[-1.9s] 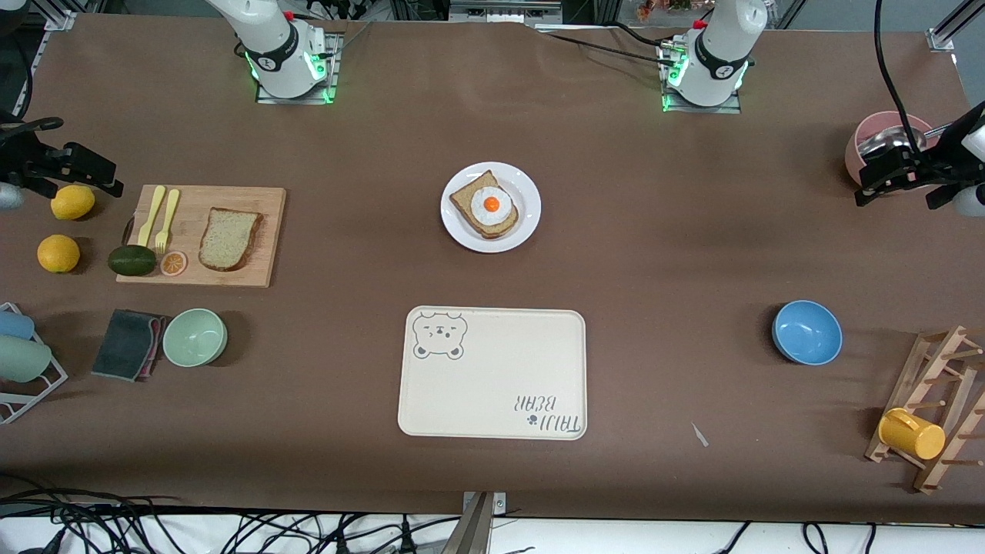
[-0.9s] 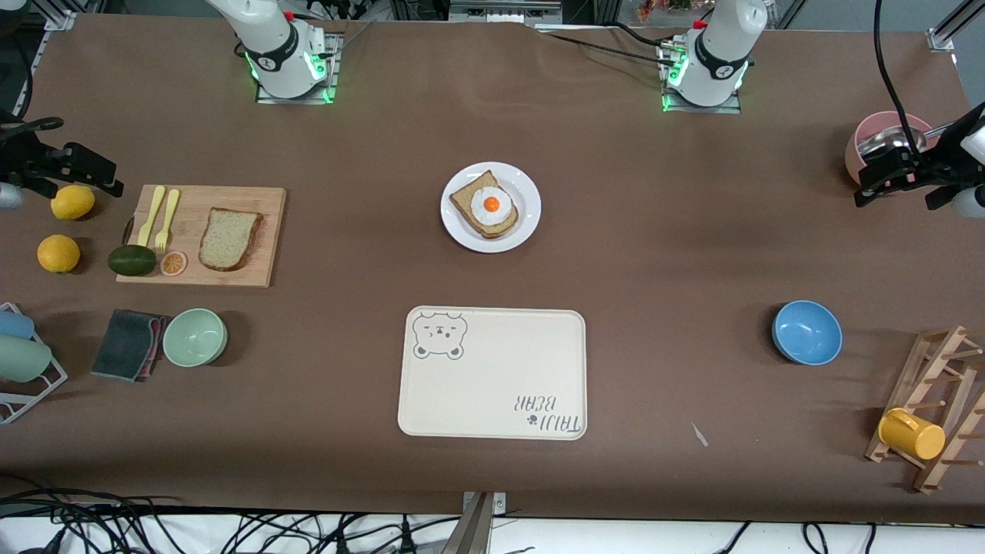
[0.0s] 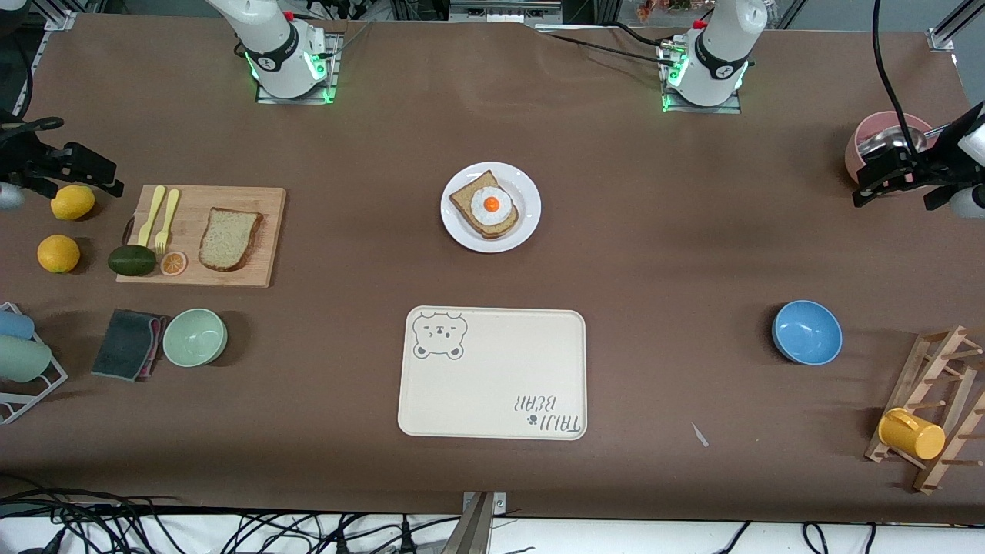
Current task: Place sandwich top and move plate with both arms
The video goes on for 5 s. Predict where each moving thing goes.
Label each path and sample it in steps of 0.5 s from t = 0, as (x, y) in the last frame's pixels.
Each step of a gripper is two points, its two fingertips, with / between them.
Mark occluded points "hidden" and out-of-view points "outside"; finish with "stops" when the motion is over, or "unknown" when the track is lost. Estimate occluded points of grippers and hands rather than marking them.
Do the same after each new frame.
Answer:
robot's left gripper: (857, 200)/(923, 203) (851, 201)/(916, 204) (827, 226)/(887, 229) (775, 250)/(824, 252) (733, 266)/(776, 268) (706, 274)/(744, 275) (674, 273)/(710, 273) (633, 265)/(664, 271) (616, 266)/(642, 273) (592, 259)/(615, 267) (577, 241)/(591, 251)
robot's right gripper: (58, 193)/(119, 191) (83, 200)/(140, 198) (134, 222)/(187, 230) (192, 245)/(231, 256) (216, 257)/(246, 269) (224, 257)/(248, 267) (234, 260)/(237, 262) (233, 258)/(235, 259) (258, 253)/(260, 254) (340, 235)/(343, 235) (439, 211)/(441, 212)

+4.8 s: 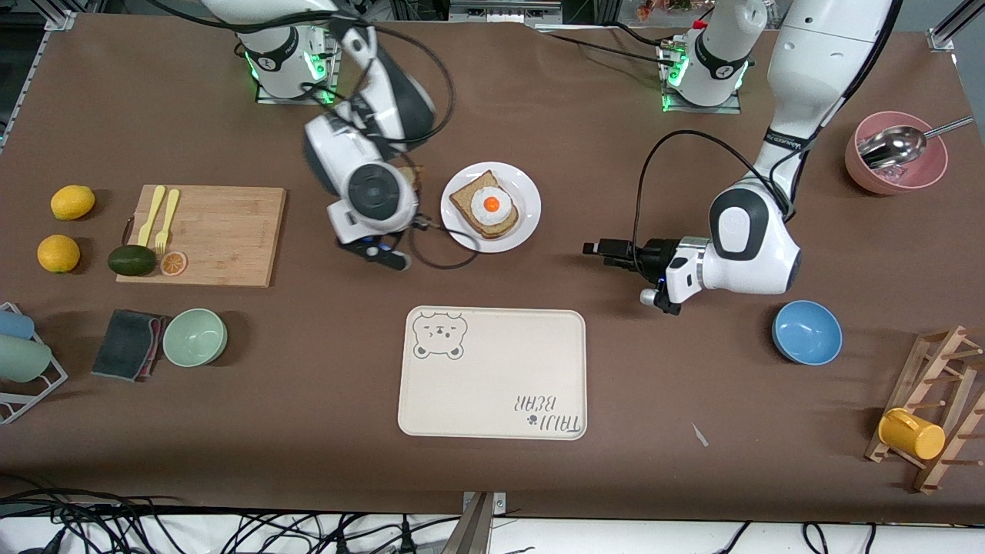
robot's left gripper: (583, 248)/(602, 260) (570, 238)/(587, 250) (553, 232)/(571, 247) (552, 233)/(568, 248) (536, 218)/(550, 235) (524, 209)/(539, 228) (522, 208)/(534, 223) (519, 206)/(529, 218) stops
robot's right gripper: (395, 216)/(397, 217) (477, 211)/(479, 212) (496, 208)/(500, 210) (466, 215)/(496, 231) (381, 229)/(426, 247) (267, 247)/(320, 256) (152, 244)/(210, 243) (96, 208)/(156, 206) (86, 195)/(148, 192) (65, 181)/(125, 182) (64, 184)/(124, 184)

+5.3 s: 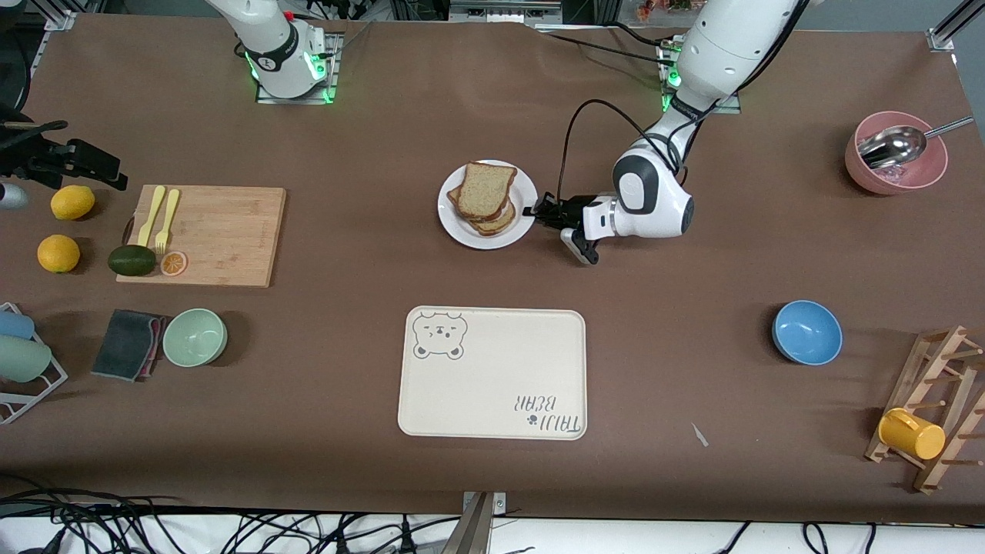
plain bread slice: (485, 189) (484, 192) (489, 205) (492, 241) (496, 283) (496, 319) (491, 345) (489, 362) stops
white round plate: (488, 205) (487, 207) (492, 219) (497, 255) (503, 296) (504, 330) (500, 356) (498, 373) stops
toast with fried egg: (482, 203) (481, 205) (486, 218) (491, 253) (495, 294) (497, 329) (493, 355) (492, 371) stops
robot's left gripper: (522, 212)/(523, 213) (522, 213)/(523, 214) (530, 223)/(531, 224) (541, 255)/(542, 255) (541, 289)/(541, 290) (550, 327)/(550, 327) (538, 348)/(539, 348) (536, 364)/(537, 364) (535, 364)/(536, 364) (533, 367)/(539, 367) (538, 374)/(552, 374)

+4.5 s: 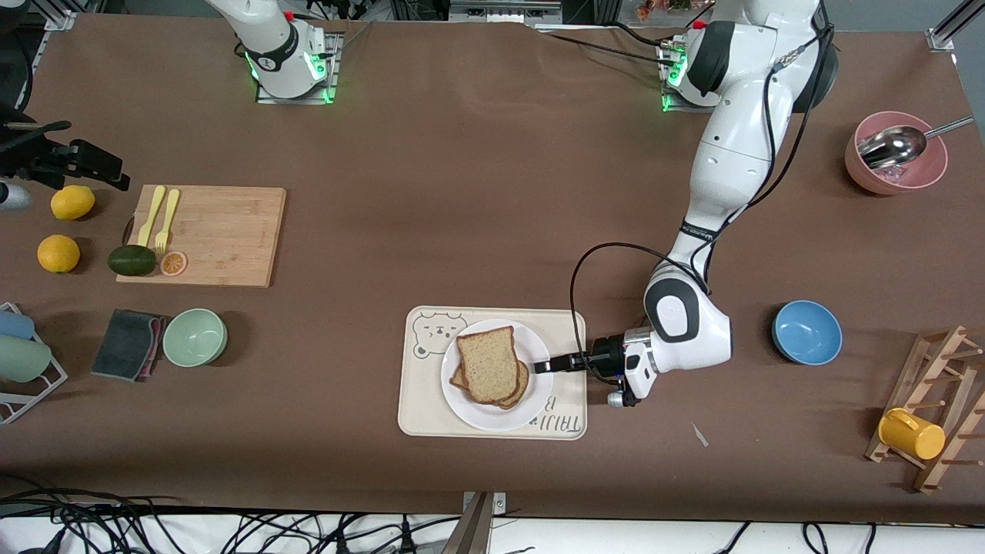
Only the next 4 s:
robot's left gripper: (533, 368)/(540, 367) (539, 374)/(553, 374) (581, 350)/(602, 360) (656, 313)/(692, 328) (751, 283)/(800, 295) (820, 245)/(877, 256) (836, 211)/(898, 221) (847, 200)/(914, 209) (837, 193)/(901, 202)

